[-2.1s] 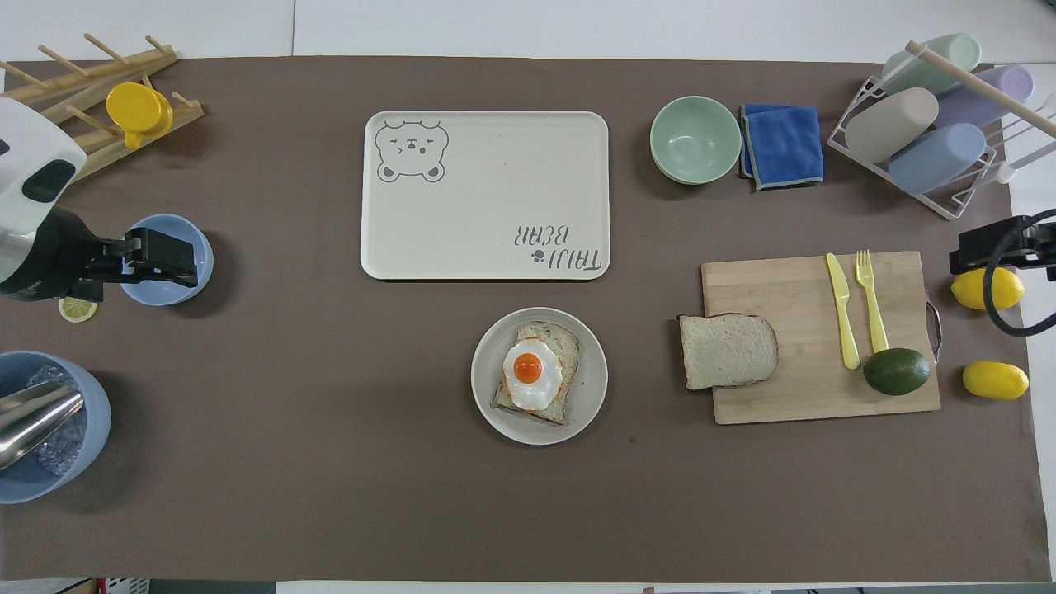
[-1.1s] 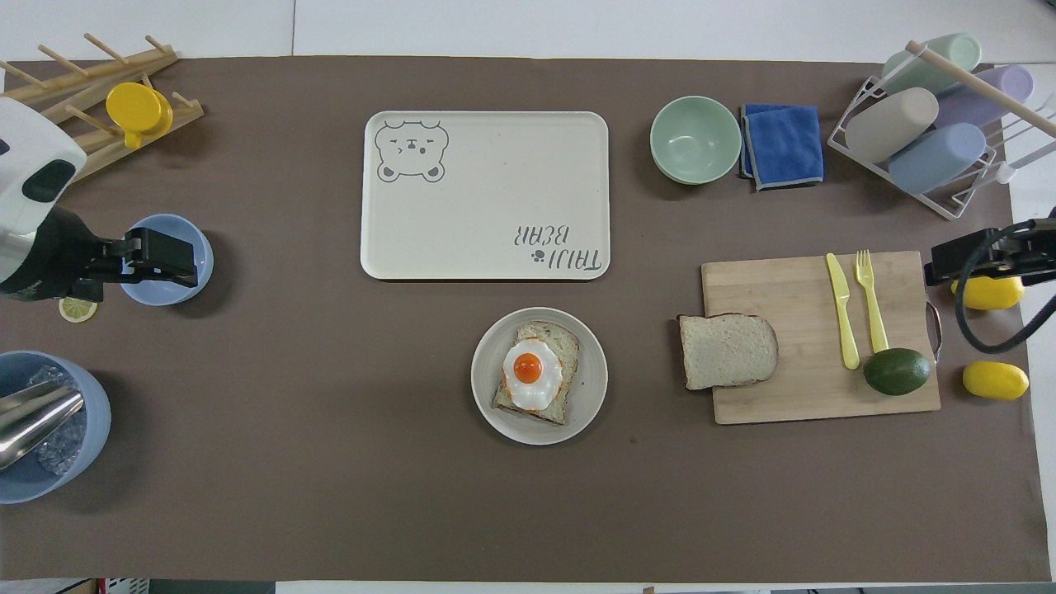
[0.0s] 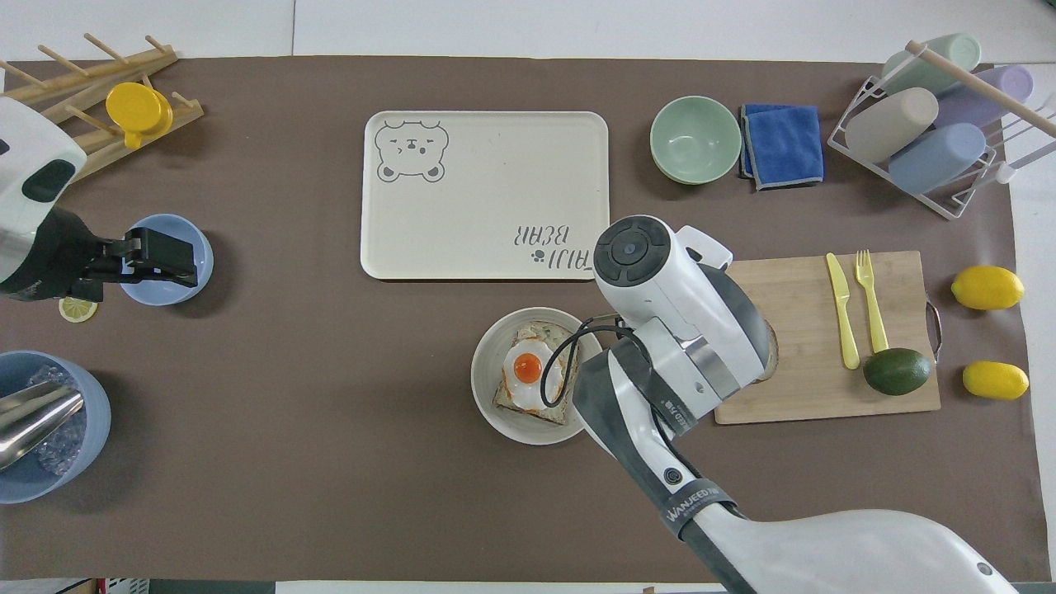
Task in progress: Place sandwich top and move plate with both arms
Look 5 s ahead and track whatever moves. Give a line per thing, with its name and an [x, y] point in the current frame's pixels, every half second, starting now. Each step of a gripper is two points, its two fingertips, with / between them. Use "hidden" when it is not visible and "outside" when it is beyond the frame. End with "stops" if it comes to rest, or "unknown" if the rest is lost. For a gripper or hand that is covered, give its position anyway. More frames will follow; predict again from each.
plain bread slice: [728, 351] [728, 351] [734, 348] [711, 345] [623, 340] [543, 349] stops
robot's left gripper: [188, 274]/[98, 290] [188, 274]/[98, 290] [188, 274]/[98, 290] [188, 274]/[98, 290] [188, 274]/[98, 290] [188, 274]/[98, 290] [188, 274]/[98, 290] [188, 274]/[98, 290] [189, 275]/[99, 290] [270, 315]/[185, 320] [410, 349]/[342, 353]
robot's right gripper: [720, 335]/[660, 344] [726, 355]/[671, 364] [723, 362]/[694, 368] [687, 356]/[678, 358] [565, 372]/[559, 374] [530, 368]/[524, 370] [521, 376]/[482, 385] [693, 312]/[614, 313] [932, 290]/[842, 279] [981, 279]/[893, 272] [983, 262]/[896, 263]

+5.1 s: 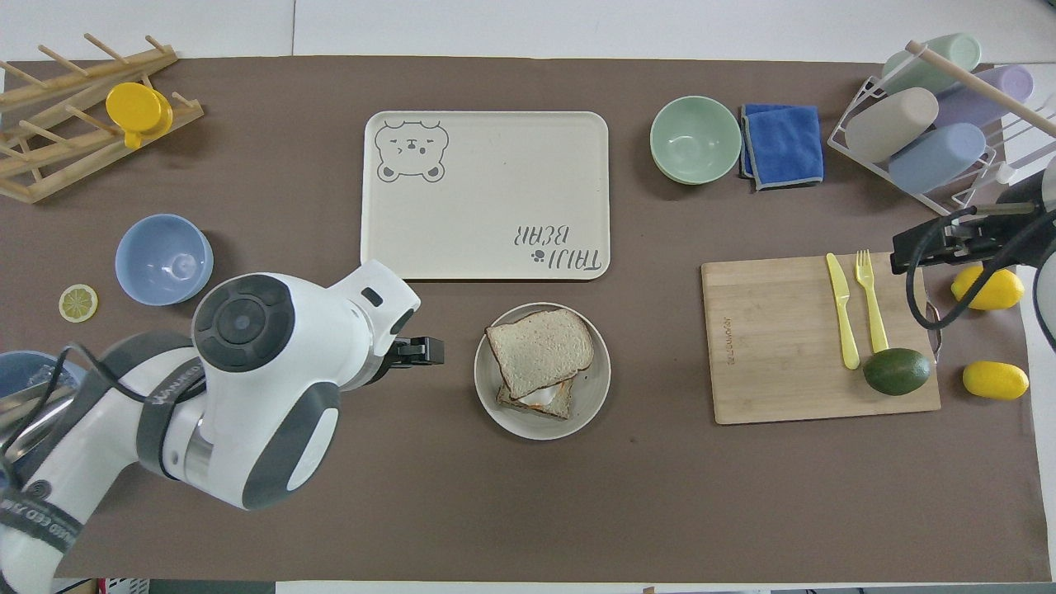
plain bread slice: [541, 351] [541, 351] [541, 351] [537, 350] [536, 348] [500, 275] [459, 191] [465, 173] stops
round white plate: [543, 371] [543, 371] [543, 371] [538, 370] [539, 368] [506, 297] [467, 214] [470, 194] stops
bread slice with fried egg: [540, 370] [540, 370] [540, 370] [536, 367] [536, 365] [503, 294] [465, 213] [467, 194] stops
robot's left gripper: [443, 354]/[378, 359] [480, 359]/[426, 364] [488, 363]/[449, 367] [482, 366]/[470, 367] [481, 367]/[479, 367] [446, 301]/[443, 301] [398, 215]/[396, 215] [405, 192]/[403, 192] [410, 195]/[407, 195] [415, 194]/[394, 196] [370, 175]/[318, 184]
robot's right gripper: [987, 263]/[901, 265] [1010, 276]/[925, 282] [1021, 273]/[932, 271] [1029, 272]/[938, 270] stops

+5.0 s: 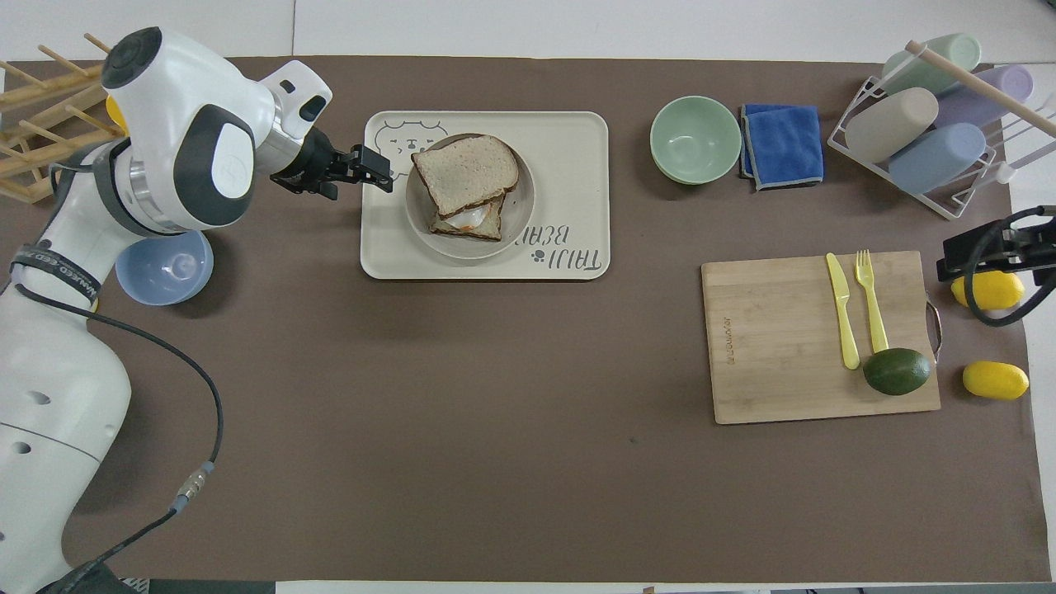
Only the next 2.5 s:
robot's left gripper: [370, 175]/[318, 184] [251, 176]/[180, 182] [131, 237]/[40, 244] [158, 308]/[70, 314] [138, 274]/[47, 281] [137, 278]/[46, 285]

